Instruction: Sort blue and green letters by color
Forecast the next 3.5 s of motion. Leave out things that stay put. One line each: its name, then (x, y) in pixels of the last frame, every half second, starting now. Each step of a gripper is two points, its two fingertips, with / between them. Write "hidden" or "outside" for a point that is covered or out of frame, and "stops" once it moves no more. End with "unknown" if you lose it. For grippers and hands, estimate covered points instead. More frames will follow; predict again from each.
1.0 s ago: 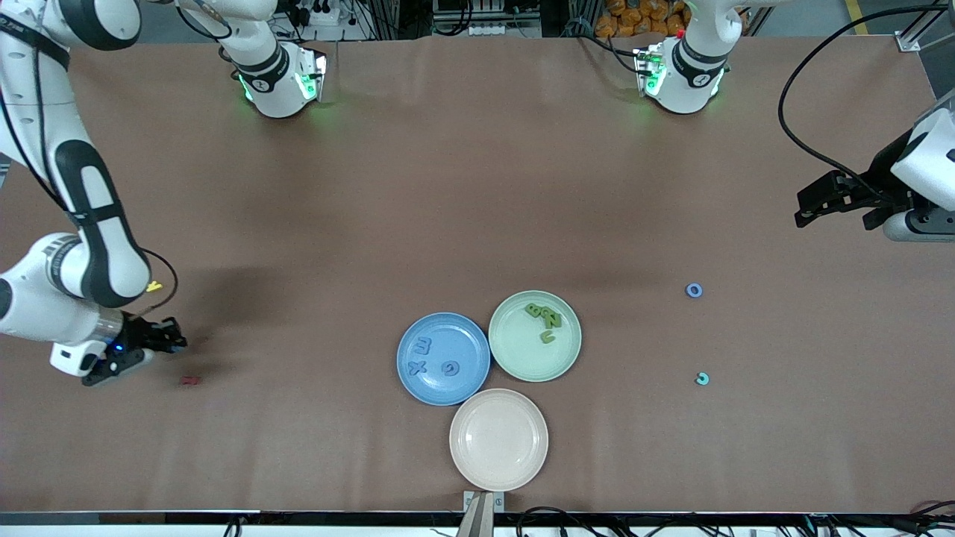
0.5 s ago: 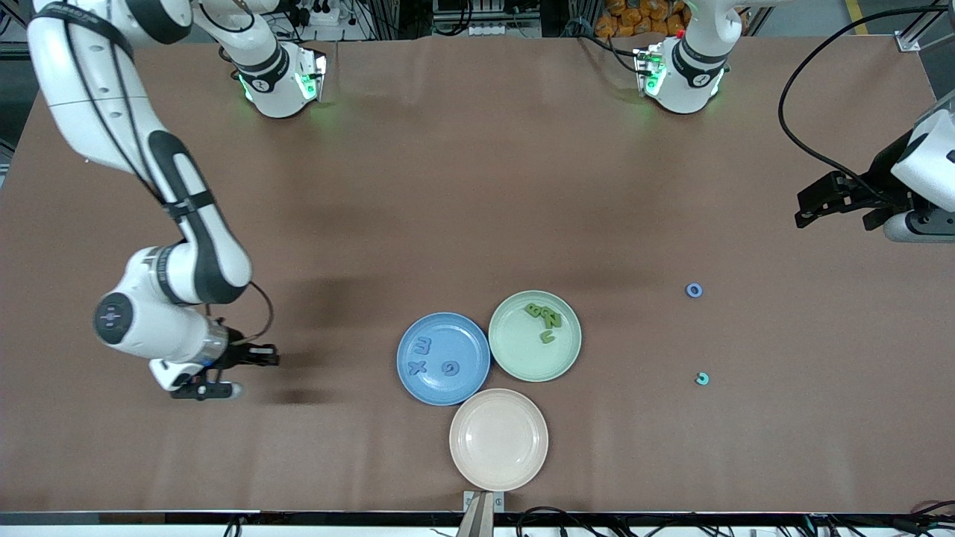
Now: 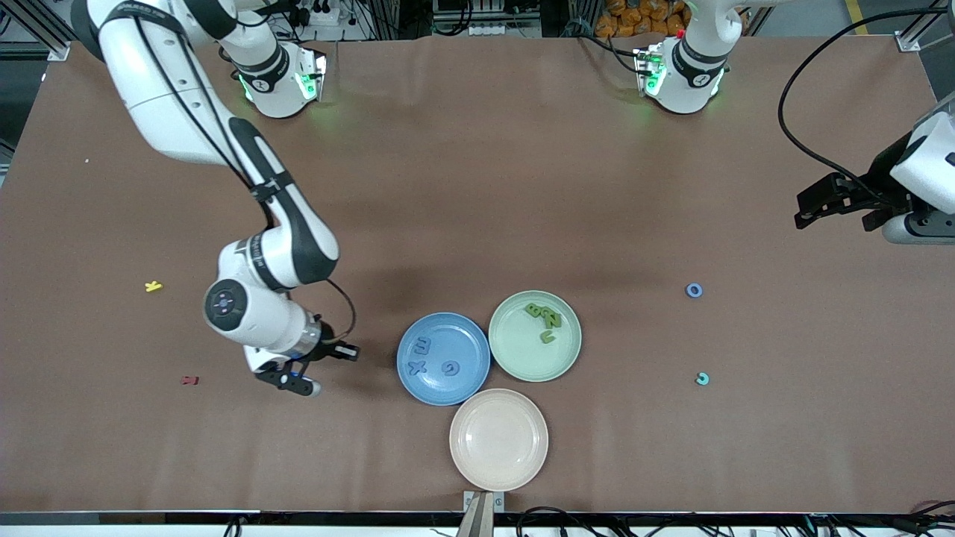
small blue letter: (358, 355) (419, 359) (433, 359) stops
robot's right gripper: (347, 353)/(358, 356) (418, 349)/(426, 359) (401, 342)/(422, 369) (319, 343)/(352, 357) (235, 304)/(272, 310) (205, 259)/(245, 263) (135, 245)/(184, 244) (86, 226)/(149, 221)

